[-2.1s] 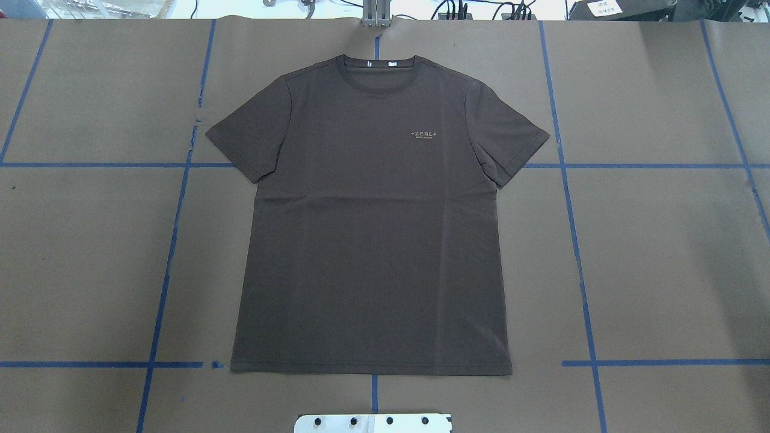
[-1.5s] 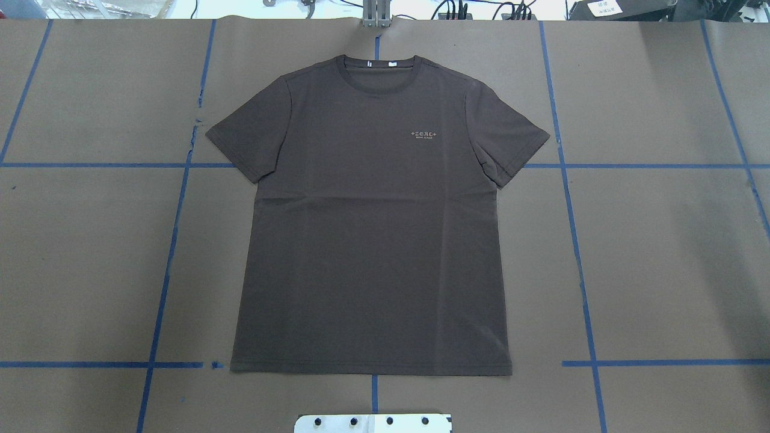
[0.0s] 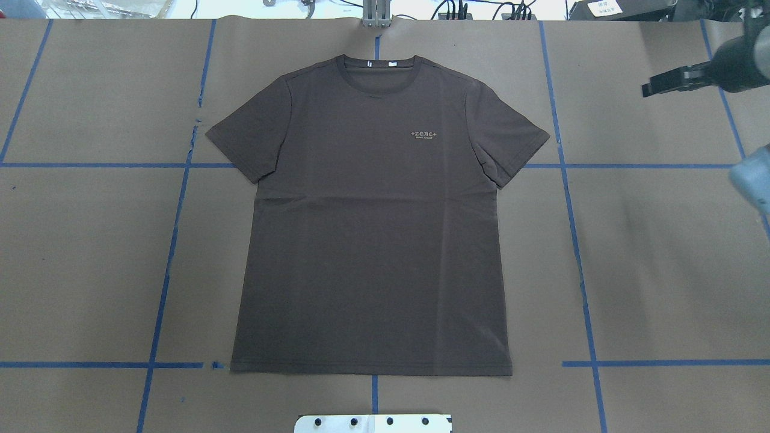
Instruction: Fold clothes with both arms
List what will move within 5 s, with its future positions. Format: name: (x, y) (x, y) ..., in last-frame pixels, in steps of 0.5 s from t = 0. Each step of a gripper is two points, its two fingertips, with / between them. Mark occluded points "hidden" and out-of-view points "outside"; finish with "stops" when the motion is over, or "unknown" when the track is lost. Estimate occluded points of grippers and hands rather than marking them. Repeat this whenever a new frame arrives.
robot's right gripper: (641, 92)/(683, 85) (536, 104)/(572, 105) (527, 124)/(557, 124) (527, 131)/(555, 131) (528, 134)/(556, 134) (528, 135)/(553, 135) (534, 134)/(542, 134) (514, 118)/(515, 118) (471, 109)/(472, 110) (453, 114)/(455, 115) (422, 103)/(457, 107)

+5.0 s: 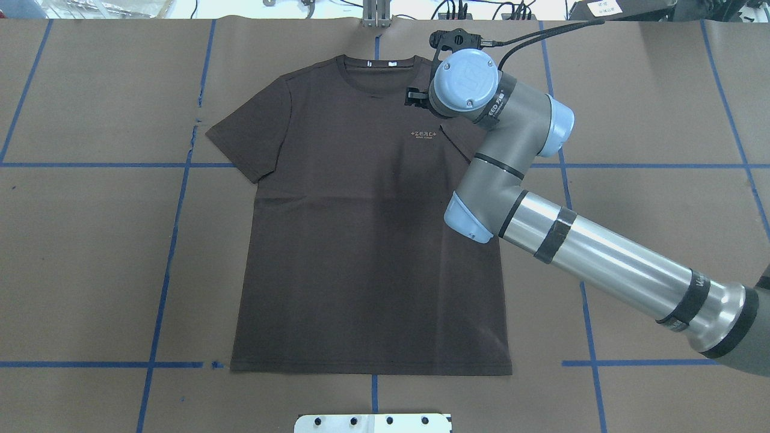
robot's left gripper: outside outside/(24, 76) (122, 87)/(153, 92) (179, 107)/(202, 107) (196, 120)/(216, 120) (201, 126)/(219, 126) (203, 129)/(222, 129) (205, 132)/(223, 132) (210, 134)/(221, 133) (218, 135)/(222, 135) (238, 125)/(239, 125)
robot's right gripper: (422, 103)/(458, 106) (464, 81)/(508, 81) (568, 67)/(611, 60) (610, 66)/(651, 58) (614, 68)/(655, 60) stops

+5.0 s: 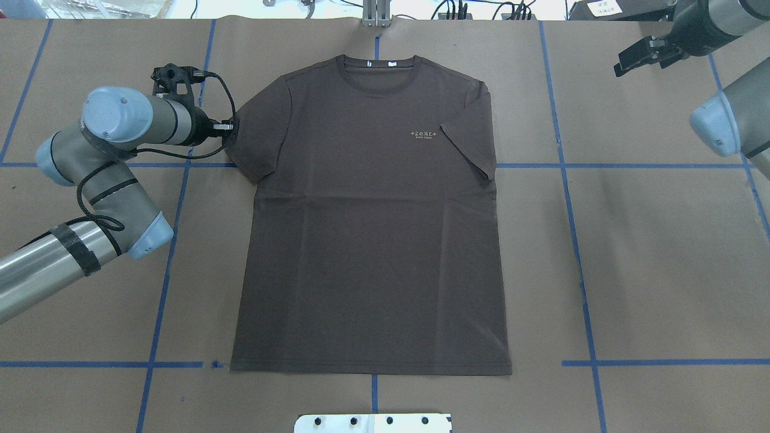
robot's left gripper: (238, 124)/(239, 124) (283, 130)/(284, 130) (299, 131)/(300, 131) (303, 130)/(307, 129) (286, 129)/(319, 127) (264, 165)/(305, 166) (245, 245)/(287, 246) (213, 313)/(255, 313) (225, 355)/(251, 351) (227, 359)/(251, 355) (232, 363)/(251, 359)
robot's right gripper: (617, 72)/(659, 64) (617, 72)/(659, 64) (617, 72)/(659, 64) (617, 72)/(658, 64) (591, 82)/(633, 79) (534, 171)/(579, 176) (504, 284)/(551, 294) (494, 327)/(540, 339) stops

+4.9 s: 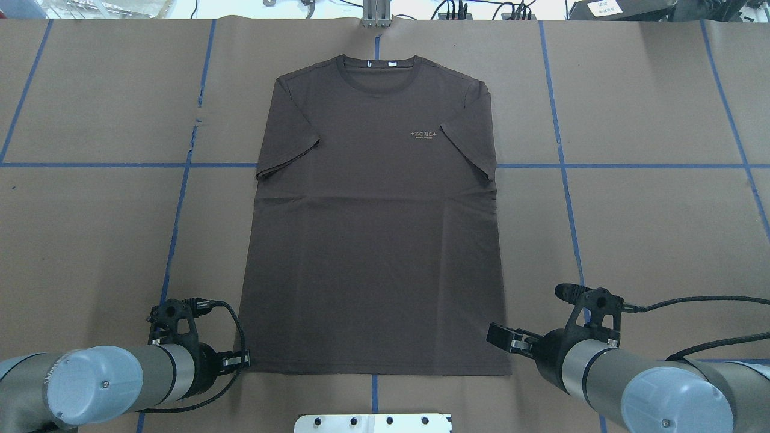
dark brown T-shirt: (375, 223) (375, 223) (375, 223) (375, 223) (375, 223) (375, 223) (375, 223) (375, 223) (375, 231) (375, 247) (374, 264)
robot's left gripper: (230, 362)/(252, 358) (243, 363)/(244, 362) (249, 362)/(250, 362) (253, 363)/(254, 363) (254, 363)/(255, 363) (255, 363)/(256, 363) (256, 363)/(257, 363) (256, 363)/(257, 363) (256, 363)/(257, 363) (257, 363)/(258, 362) (247, 374)/(248, 374)
robot's right gripper: (494, 329)/(540, 340) (494, 330)/(539, 341) (500, 345)/(532, 356) (497, 356)/(528, 367) (493, 357)/(520, 367) (495, 359)/(513, 365) (499, 359)/(518, 366) (499, 360)/(518, 366) (500, 361)/(513, 366) (505, 363)/(506, 363) (517, 363)/(518, 363)

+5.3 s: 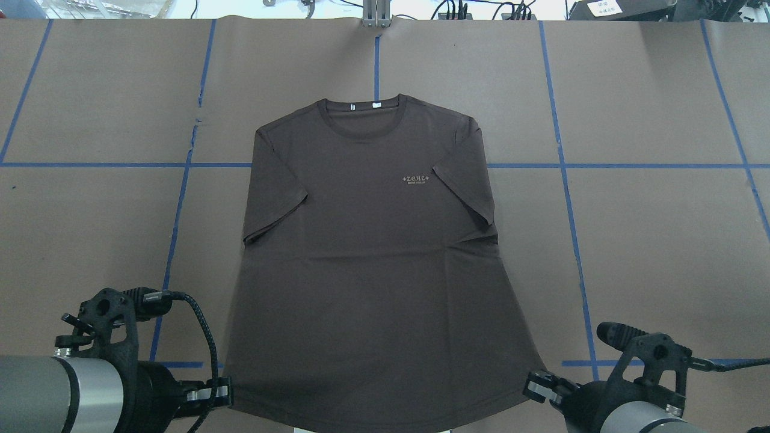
dark brown T-shirt: (374, 273) (372, 258) (371, 227) (371, 201) stops
robot's left gripper: (230, 395)/(231, 394) (233, 338)/(234, 338) (215, 210)/(216, 210) (230, 157)/(231, 157) (244, 149)/(245, 149) (249, 150)/(250, 150) (252, 152)/(253, 152) (233, 153)/(260, 155) (213, 220)/(257, 221) (234, 266)/(265, 263) (247, 269)/(254, 268)
robot's right gripper: (541, 376)/(543, 376) (533, 331)/(535, 331) (529, 216)/(530, 216) (515, 152)/(516, 153) (488, 128)/(489, 128) (477, 127)/(478, 127) (477, 132)/(479, 133) (464, 128)/(493, 136) (464, 126)/(507, 135) stops

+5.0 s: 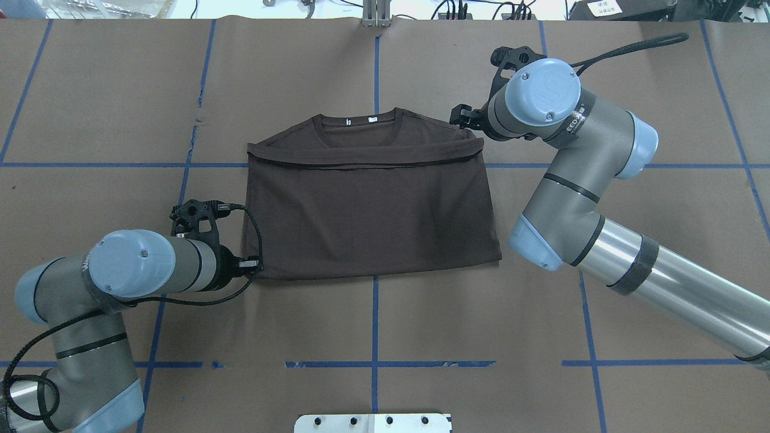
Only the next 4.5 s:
dark brown T-shirt: (369, 200) (351, 193) (330, 185) (299, 150) (291, 143) stops
robot's left gripper: (247, 269)/(254, 268) (240, 261)/(241, 261) (192, 163)/(193, 163) (204, 66)/(205, 67) (193, 42)/(205, 45) (168, 47)/(208, 56) stops
robot's right gripper: (464, 125)/(507, 134) (464, 125)/(507, 134) (464, 125)/(507, 134) (462, 123)/(505, 133) (443, 123)/(485, 135) (392, 128)/(424, 140) (378, 154)/(400, 161) (373, 164)/(393, 170) stops

